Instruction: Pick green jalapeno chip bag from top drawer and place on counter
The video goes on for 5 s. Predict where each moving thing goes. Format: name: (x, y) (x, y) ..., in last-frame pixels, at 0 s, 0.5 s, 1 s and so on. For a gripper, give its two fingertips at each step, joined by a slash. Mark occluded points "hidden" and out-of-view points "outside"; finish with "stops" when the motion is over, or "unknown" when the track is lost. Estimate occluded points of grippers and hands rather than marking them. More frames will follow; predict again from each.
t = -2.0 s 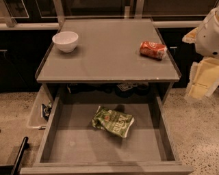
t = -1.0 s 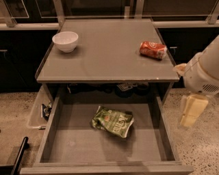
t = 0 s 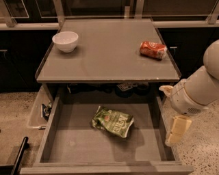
green jalapeno chip bag: (113, 121) (113, 121) (113, 121) (113, 121) (113, 121) (113, 121) (113, 121) (113, 121) (112, 121) (110, 120) (108, 119)
robot gripper: (159, 89)/(169, 145) (156, 91)/(161, 144) (153, 93)/(155, 143) (149, 95)/(150, 142) (146, 96)/(145, 141) (139, 97)/(137, 140) (128, 97)/(125, 139) (122, 100)/(117, 141) (117, 103)/(112, 143) (116, 104)/(109, 142) (114, 107)/(107, 138)

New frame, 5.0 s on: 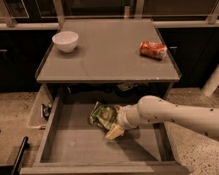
green jalapeno chip bag: (108, 119) (106, 118) (105, 118) (105, 118) (106, 118) (108, 113) (112, 106) (115, 95) (111, 90) (105, 76) (102, 66)
robot gripper: (114, 107)/(107, 138) (110, 112)/(106, 130) (109, 116)/(106, 126) (109, 116)/(106, 126) (110, 116)/(108, 125) (113, 110)/(112, 120) (119, 103)/(119, 112) (124, 90)/(124, 101) (119, 85)/(120, 96) (115, 69)/(114, 79) (112, 58)/(111, 67)

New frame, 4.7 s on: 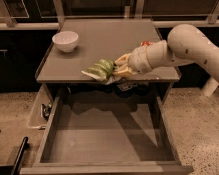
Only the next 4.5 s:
green jalapeno chip bag: (104, 71) (102, 63) (100, 54) (101, 55) (103, 55) (104, 55) (104, 55) (104, 57) (101, 61) (99, 65)
robot gripper: (113, 64)/(112, 73) (111, 55)/(110, 64) (109, 47)/(108, 55) (111, 48)/(109, 56) (113, 50)/(111, 56) (114, 51)/(111, 57) (114, 51)/(111, 57) (115, 49)/(111, 59) (120, 43)/(109, 64) (124, 37)/(108, 69)

